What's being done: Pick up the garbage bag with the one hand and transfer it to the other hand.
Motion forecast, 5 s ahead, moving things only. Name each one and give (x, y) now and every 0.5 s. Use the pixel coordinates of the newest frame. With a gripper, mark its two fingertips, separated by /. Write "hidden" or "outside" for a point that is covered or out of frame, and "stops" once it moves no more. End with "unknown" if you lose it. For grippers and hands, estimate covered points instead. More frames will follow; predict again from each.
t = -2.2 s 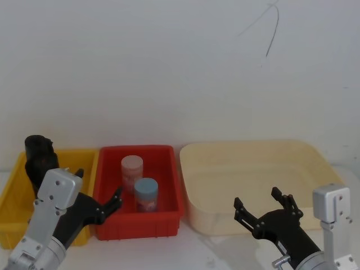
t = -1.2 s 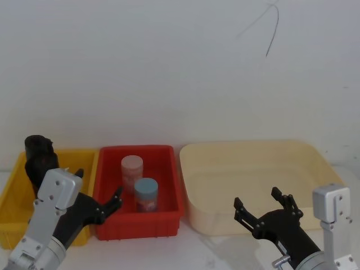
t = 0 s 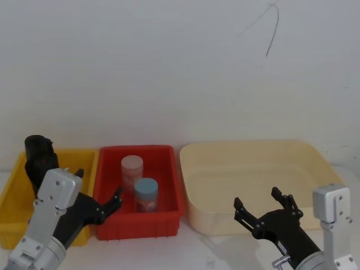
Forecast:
robot's left gripper: (85, 163)/(122, 181) (89, 159)/(125, 178) (83, 143)/(123, 162) (30, 163)/(75, 175) outside/(40, 179) (5, 161)/(46, 167) (19, 156)/(56, 161) (36, 155)/(70, 160) (44, 156)/(77, 161) stops
robot's right gripper: (237, 190)/(273, 179) (237, 189)/(272, 177) (223, 167)/(258, 157) (181, 153)/(216, 142) (145, 153)/(179, 139) (130, 156)/(164, 141) (126, 159)/(159, 144) (125, 158)/(158, 144) (121, 160)/(154, 145) (113, 165)/(145, 149) (119, 165)/(149, 149)

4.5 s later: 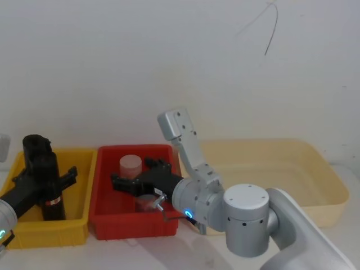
black garbage bag roll: (49, 187) (49, 187) (49, 187) (49, 187) (49, 187) (49, 187) (49, 187) (49, 187) (52, 187) (54, 187) (56, 182)
robot's left gripper: (46, 156)/(79, 161) (47, 156)/(79, 161) (47, 156)/(79, 161) (47, 156)/(79, 161) (47, 156)/(79, 161) (47, 156)/(79, 161) (47, 156)/(79, 161) (47, 156)/(79, 161) (51, 156)/(76, 160) (55, 157)/(71, 160) (56, 157)/(71, 160)
robot's right gripper: (113, 165)/(145, 149) (119, 165)/(149, 149) (128, 173)/(157, 156) (131, 180)/(159, 163) (129, 186)/(157, 169) (130, 186)/(152, 173) (132, 185)/(150, 174) stops

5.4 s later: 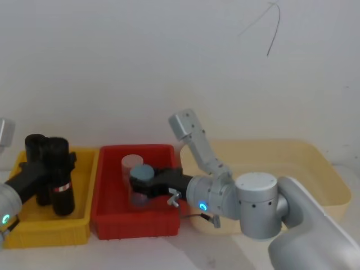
black garbage bag roll: (59, 175) (79, 131) (85, 96) (94, 77) (105, 72) (106, 69) stops
small jar with blue lid: (141, 185) (153, 145) (192, 114) (229, 103) (242, 120) (237, 156) (232, 188) stops
robot's left gripper: (60, 144)/(75, 147) (83, 101)/(97, 105) (94, 64)/(107, 70) (101, 44)/(111, 48) (115, 38)/(124, 42) (115, 35)/(124, 39) stops
robot's right gripper: (131, 170)/(150, 160) (146, 128)/(166, 122) (187, 95)/(207, 92) (224, 84)/(245, 80) (238, 100)/(260, 94) (230, 125)/(254, 116) (223, 133)/(254, 121) (197, 114)/(228, 100) (150, 91)/(181, 74) (119, 80)/(151, 61) (99, 80)/(131, 60)

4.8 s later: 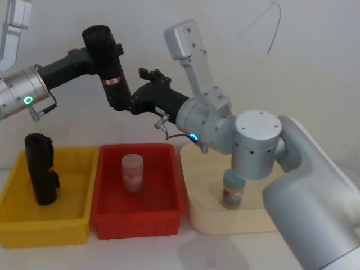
black garbage bag roll: (107, 67) (107, 67) (107, 67) (107, 67) (108, 66) (108, 66) (115, 63) (140, 70) (191, 97) (241, 123) (271, 139)
robot's right gripper: (107, 79)/(139, 59) (93, 80)/(126, 61) (94, 79)/(126, 62) (96, 78)/(126, 63) (101, 74)/(119, 66) (101, 74)/(118, 66) (103, 74)/(120, 66) (131, 63)/(149, 57) (185, 72)/(202, 67) (245, 88)/(262, 85) (263, 94)/(292, 89)

